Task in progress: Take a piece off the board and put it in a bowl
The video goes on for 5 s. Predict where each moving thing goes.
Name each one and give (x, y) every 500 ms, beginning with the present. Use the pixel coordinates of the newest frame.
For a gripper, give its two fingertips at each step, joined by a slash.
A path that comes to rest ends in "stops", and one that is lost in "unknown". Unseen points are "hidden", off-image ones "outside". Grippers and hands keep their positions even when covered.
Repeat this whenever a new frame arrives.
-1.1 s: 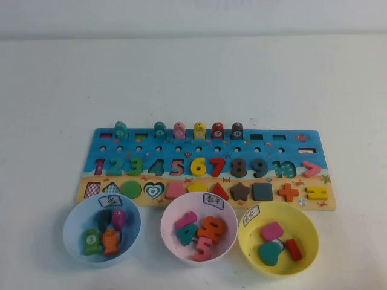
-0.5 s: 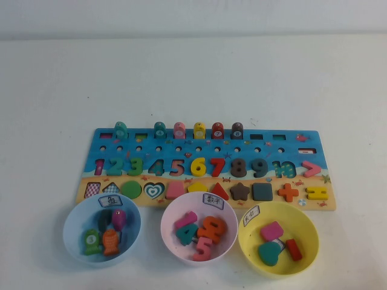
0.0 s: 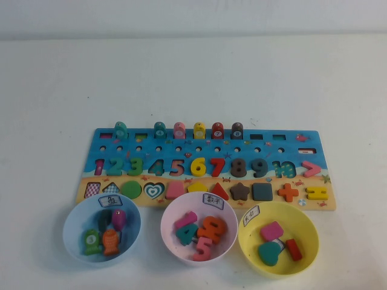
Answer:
robot's left gripper: outside outside outside (52, 126)/(52, 126) (105, 159)/(105, 159) (96, 154)/(109, 157) (108, 163)/(126, 165) (105, 167)/(124, 169) (109, 167)/(120, 168) stops

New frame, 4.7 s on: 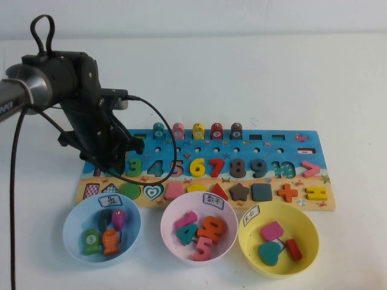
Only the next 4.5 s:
teal number 2 piece: (114, 167) (117, 165) (120, 163) hidden (195, 232) stops
robot's left gripper: (108, 168)/(119, 169) (107, 168)/(118, 169) (96, 157)/(107, 159) (171, 167)/(181, 175) (197, 206)/(217, 230) (197, 160)/(198, 161) (159, 160)/(160, 160) (158, 163)/(159, 163) (67, 217)/(67, 217) outside

